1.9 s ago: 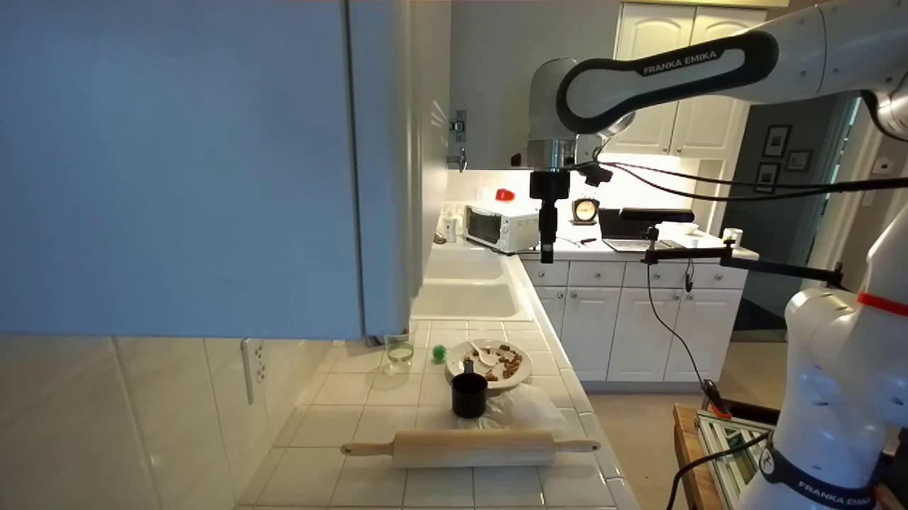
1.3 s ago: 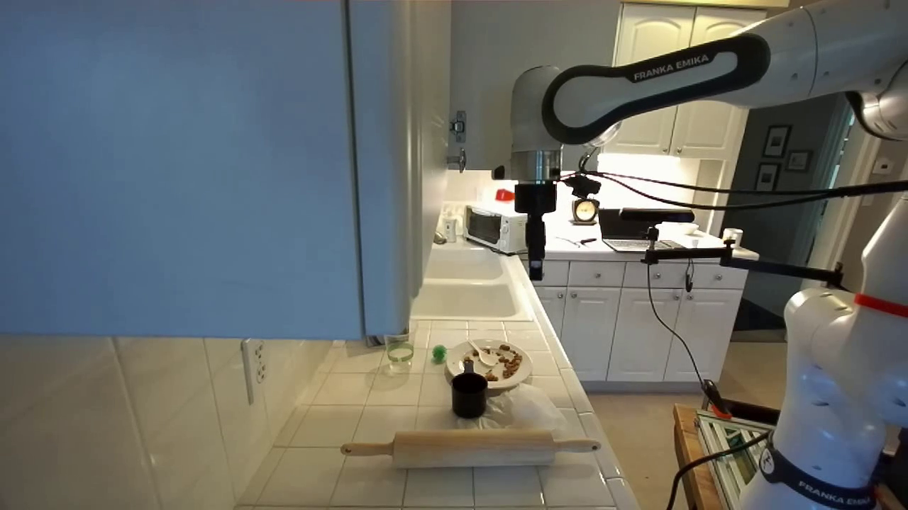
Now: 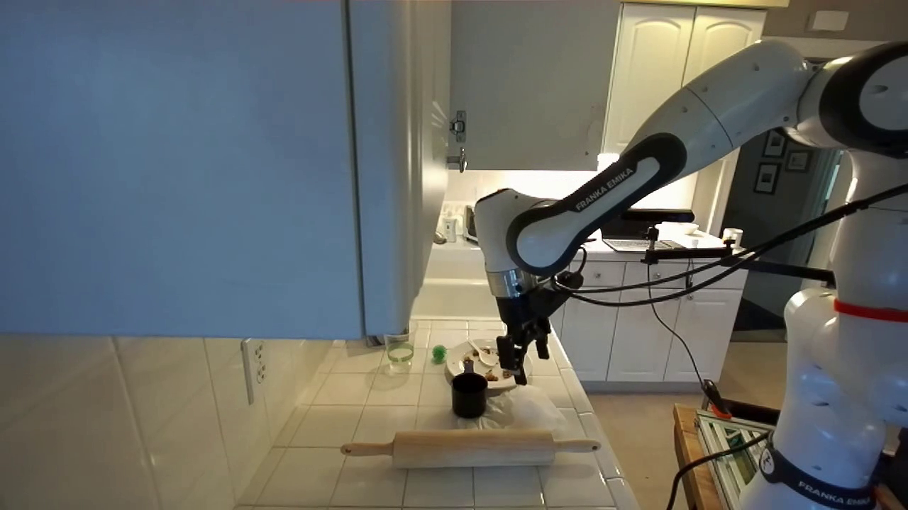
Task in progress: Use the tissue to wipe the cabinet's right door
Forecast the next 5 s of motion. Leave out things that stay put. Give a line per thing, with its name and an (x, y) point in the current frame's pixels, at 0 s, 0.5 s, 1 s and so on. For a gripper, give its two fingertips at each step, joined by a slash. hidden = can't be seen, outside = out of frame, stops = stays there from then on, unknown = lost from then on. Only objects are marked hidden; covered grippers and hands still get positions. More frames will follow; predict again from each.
white tissue: (528, 409) (528, 409) (528, 409) (528, 409) (528, 409) (528, 409) (534, 412) (557, 408) (567, 398) (551, 387) (525, 378)
black cup: (470, 394) (470, 394) (470, 394) (470, 394) (470, 394) (470, 394) (474, 396) (493, 400) (507, 403) stops
small white tissue piece: (494, 414) (494, 414) (494, 414) (494, 414) (494, 414) (494, 414) (499, 418) (521, 418) (536, 414) (534, 408) (524, 402)
gripper: (543, 357)/(523, 381) (545, 361)/(524, 386) (551, 376)/(524, 403) (553, 379)/(520, 404) (544, 388)/(512, 409) (532, 408)/(521, 416) (529, 418)/(529, 419) (559, 407)/(559, 407) (570, 387)/(569, 388) (552, 377)/(552, 378) (527, 370)/(527, 371)

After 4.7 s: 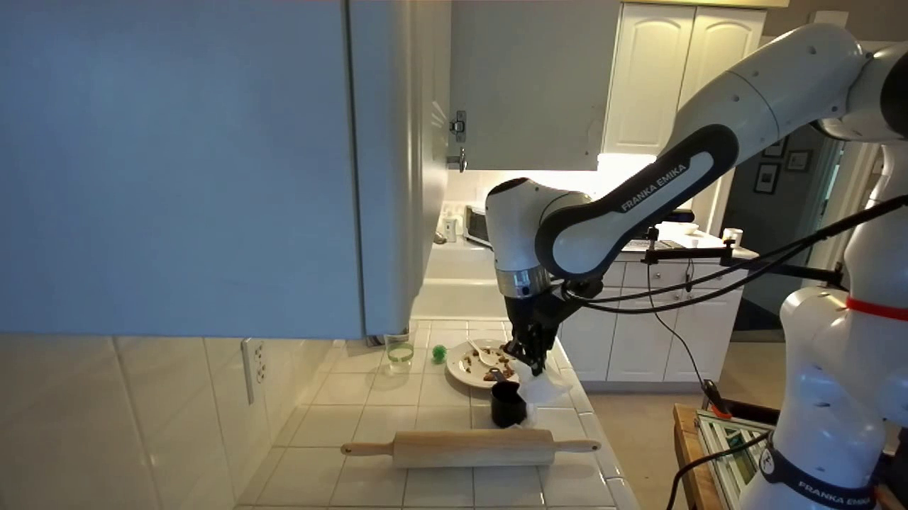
white tissue: (539, 382) (513, 375) (506, 366) (511, 356) (545, 349) (582, 328) (601, 274) (616, 212) (623, 172) (624, 159) (619, 155)
gripper: (540, 373)/(539, 374) (519, 367)/(518, 367) (512, 362)/(512, 363) (521, 353)/(520, 353) (556, 346)/(556, 346) (587, 326)/(586, 326) (611, 274)/(610, 274) (633, 209)/(632, 209) (659, 158)/(658, 158) (637, 151)/(636, 151) (635, 151)/(634, 151)

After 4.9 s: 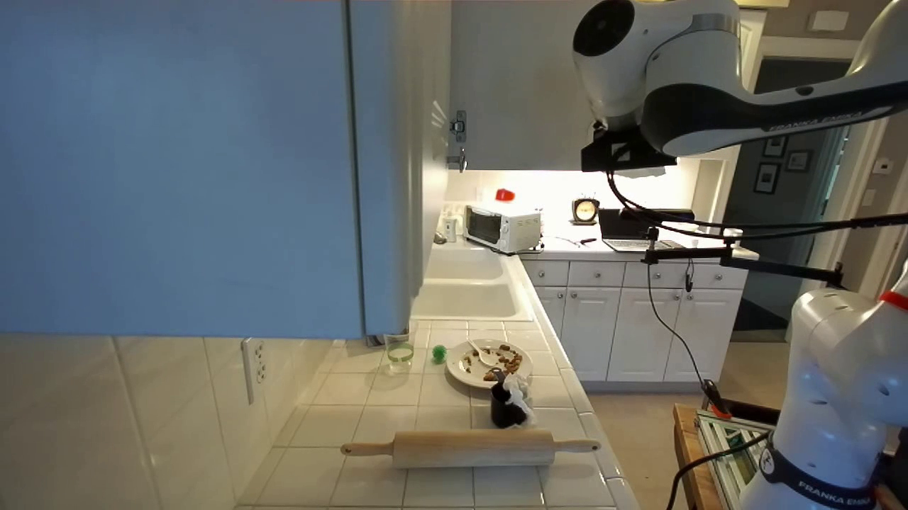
white tissue: (621, 157) (603, 140) (575, 116) (555, 104) (552, 102) (552, 94) (533, 85) (520, 76) (527, 76) (560, 75) (583, 74)
gripper: (635, 151)/(634, 151) (619, 129)/(619, 129) (581, 104)/(580, 104) (558, 104)/(557, 104) (558, 102)/(557, 102) (553, 94)/(552, 93) (539, 87)/(539, 87) (517, 76)/(516, 76) (523, 78)/(522, 77) (569, 70)/(568, 70) (591, 73)/(590, 73)

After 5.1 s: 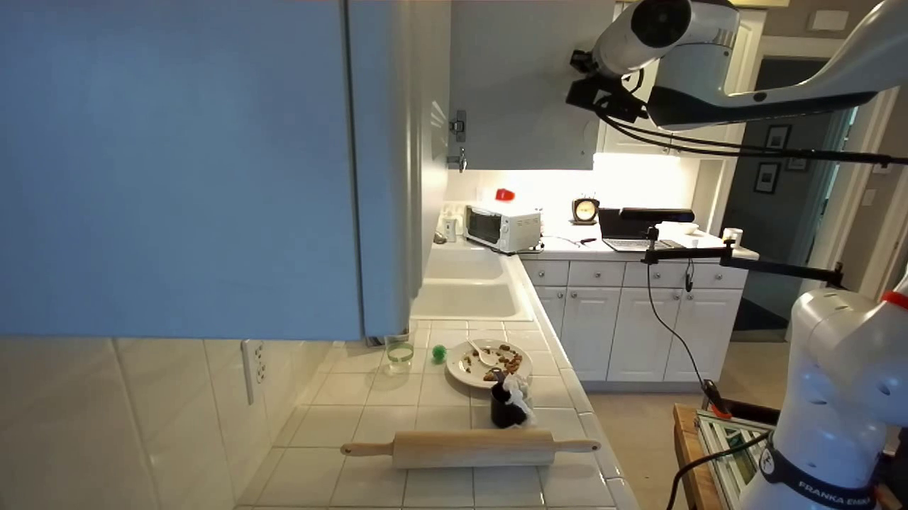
white tissue: (582, 74) (547, 80) (523, 95) (528, 115) (533, 136) (561, 153) (563, 151) (538, 140) (507, 136) (486, 138) (489, 146)
gripper: (589, 73)/(588, 73) (551, 77)/(551, 77) (506, 92)/(505, 92) (505, 106)/(504, 106) (533, 127)/(533, 127) (576, 155)/(576, 155) (576, 151)/(576, 151) (547, 134)/(547, 134) (509, 128)/(508, 128) (481, 135)/(480, 135) (486, 147)/(485, 147)

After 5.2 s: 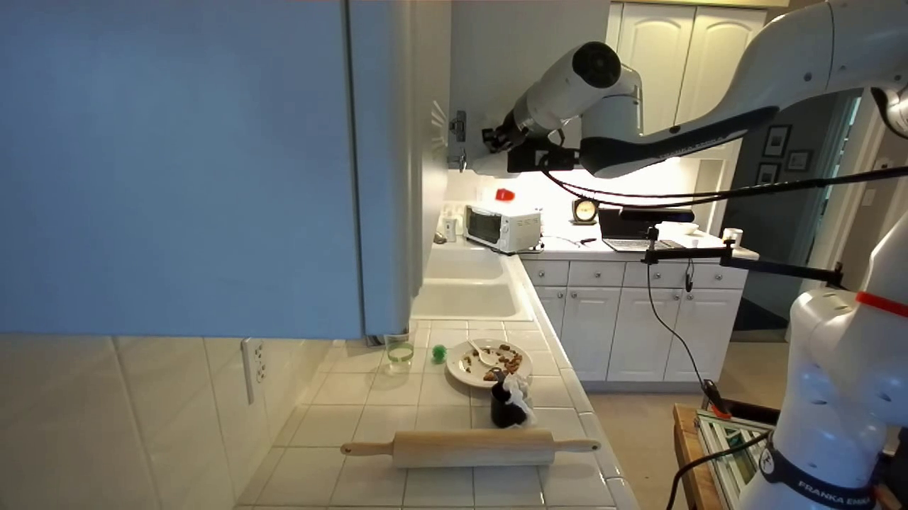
white tissue: (490, 149) (519, 165) (536, 179) (500, 197) (462, 216) (457, 214) (449, 225) (419, 292) (390, 354) (402, 359) (413, 360)
gripper: (492, 149)/(491, 149) (522, 158)/(522, 158) (538, 171)/(537, 171) (498, 183)/(498, 183) (456, 205)/(455, 205) (452, 214)/(452, 214) (452, 212)/(451, 212) (410, 280)/(410, 280) (393, 358)/(392, 358) (408, 355)/(408, 355) (424, 345)/(423, 345)

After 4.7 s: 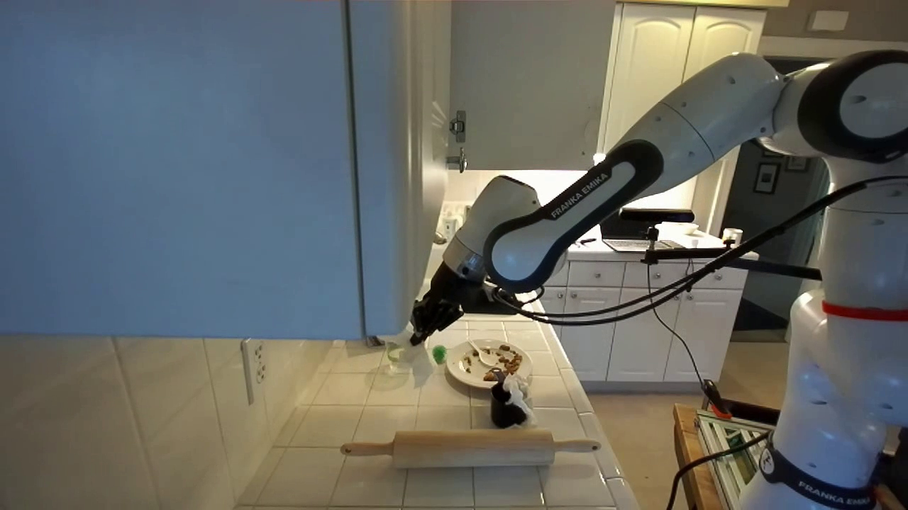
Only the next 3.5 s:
white tissue: (410, 354) (414, 363) (419, 378) (423, 400) (425, 412) stops
gripper: (415, 344)/(415, 344) (425, 351)/(424, 351) (425, 371)/(424, 371) (426, 396)/(425, 396) (431, 407)/(426, 410) (451, 379)/(430, 392) (492, 340)/(472, 362) (514, 315)/(497, 337)

